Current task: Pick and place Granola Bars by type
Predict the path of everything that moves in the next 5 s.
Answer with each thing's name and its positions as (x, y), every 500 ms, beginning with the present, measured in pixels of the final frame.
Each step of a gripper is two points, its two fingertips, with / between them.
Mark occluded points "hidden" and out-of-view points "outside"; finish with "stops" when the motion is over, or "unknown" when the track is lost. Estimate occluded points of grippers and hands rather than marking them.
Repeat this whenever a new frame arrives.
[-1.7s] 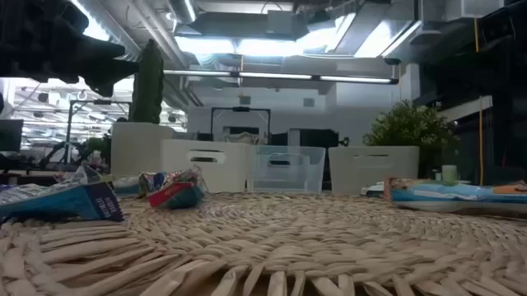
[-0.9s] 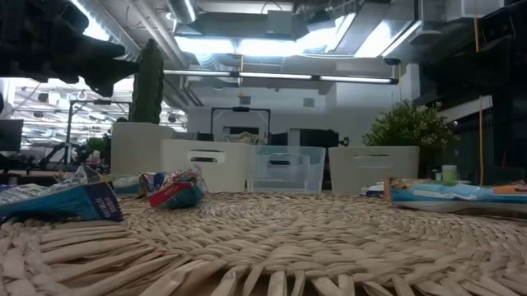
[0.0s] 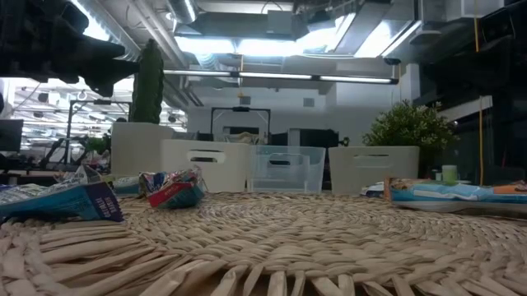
robot's left gripper: (140, 68)/(125, 54) (140, 68)/(125, 54) (142, 69)/(129, 56) (147, 77)/(143, 67) (145, 55)/(144, 40) outside outside outside (108, 60)/(111, 51) (78, 164)/(84, 156) (74, 192)/(83, 193)
robot's right gripper: (436, 64)/(424, 68) (436, 64)/(424, 68) (436, 64)/(424, 68) (436, 64)/(424, 68) (436, 64)/(424, 68) (425, 65)/(417, 66) outside/(436, 3) outside outside/(375, 8) (366, 13)/(364, 27) (365, 10)/(363, 25)

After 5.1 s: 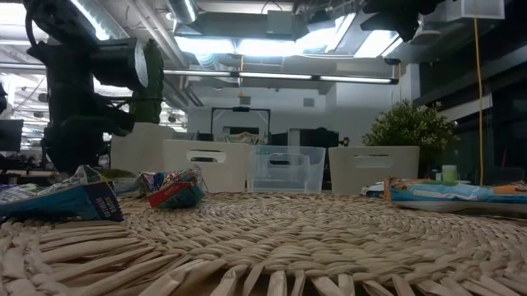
green and teal granola bar: (103, 182) (99, 134) hidden hidden hidden (200, 122) hidden hidden hidden hidden hidden
robot's left gripper: (74, 194)/(81, 194) (94, 131)/(95, 130) outside outside (213, 51)/(214, 50) (199, 118)/(199, 117) (200, 95)/(205, 84) outside outside (206, 9)/outside (187, 117)/(158, 102)

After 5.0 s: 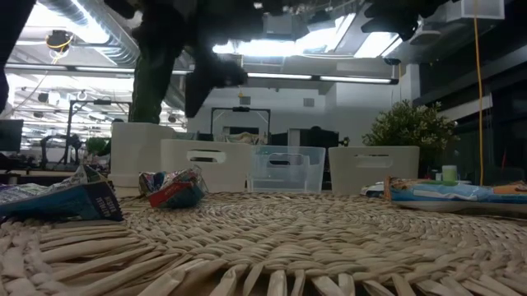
red and teal granola bar: (178, 190) (177, 189) (167, 187) (185, 180) (202, 149) (205, 97) (207, 49) (209, 12) hidden hidden hidden
teal and purple granola bar: (61, 200) (61, 200) (61, 200) (67, 198) (72, 197) stops
robot's left gripper: (187, 117)/(158, 102) (207, 138)/(181, 126) (166, 187)/(130, 177) (206, 199)/(188, 199) (184, 160)/(184, 160) outside outside (223, 14)/(223, 14) (203, 107)/(203, 107) (197, 106)/(197, 98) (183, 12)/outside
robot's right gripper: (367, 15)/(364, 27) (374, 29)/(371, 41) (377, 32)/(374, 44) (376, 32)/(374, 44) (376, 32)/(374, 44) (373, 39)/(371, 50) (361, 23)/(358, 34) (358, 17)/(355, 28) stops

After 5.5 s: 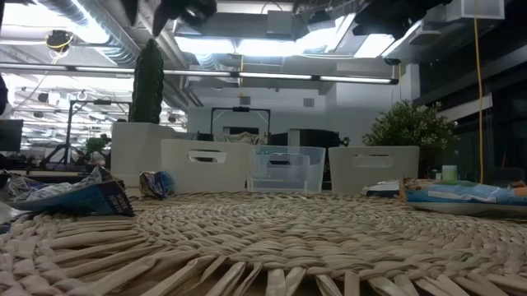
blue and yellow granola bar: (156, 184) (156, 184) (156, 184) hidden hidden hidden hidden (301, 74) (290, 122) (282, 183) (282, 183)
robot's left gripper: (155, 36)/(135, 27) (187, 125)/(141, 126) (176, 175)/(136, 183) (166, 181)/(155, 183) (248, 20)/(248, 20) outside outside (299, 86)/(299, 86) (288, 108)/(290, 106) (278, 56)/(282, 45) outside
robot's right gripper: (356, 20)/(354, 31) (354, 28)/(352, 38) (352, 33)/(351, 42) (352, 33)/(351, 42) (353, 33)/(351, 42) (353, 29)/(351, 39) (357, 20)/(355, 31) (359, 24)/(357, 33) (364, 33)/(362, 42) stops

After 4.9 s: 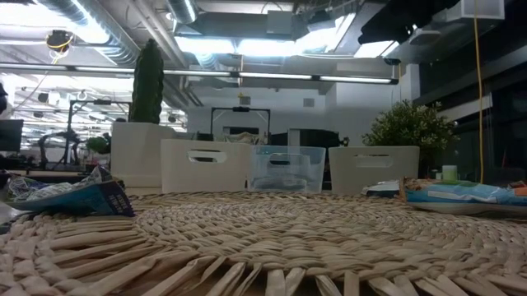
teal and purple granola bar: (72, 197) (72, 197) (72, 197) (72, 197) (74, 197) (75, 129) hidden hidden hidden (287, 67) (294, 142)
robot's left gripper: outside outside (102, 31)/(78, 10) (92, 157)/(42, 146) (65, 214)/(5, 224) (15, 193)/(9, 193) outside outside outside (283, 106)/(284, 105) (282, 128)/(284, 126)
robot's right gripper: (363, 31)/(360, 40) (359, 24)/(357, 33) stops

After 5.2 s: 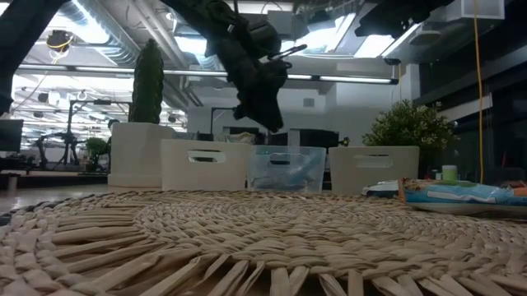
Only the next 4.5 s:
robot's left gripper: (276, 131)/(280, 127) (248, 44)/(248, 29) outside (70, 18)/outside outside outside outside outside (12, 139)/(11, 138) outside

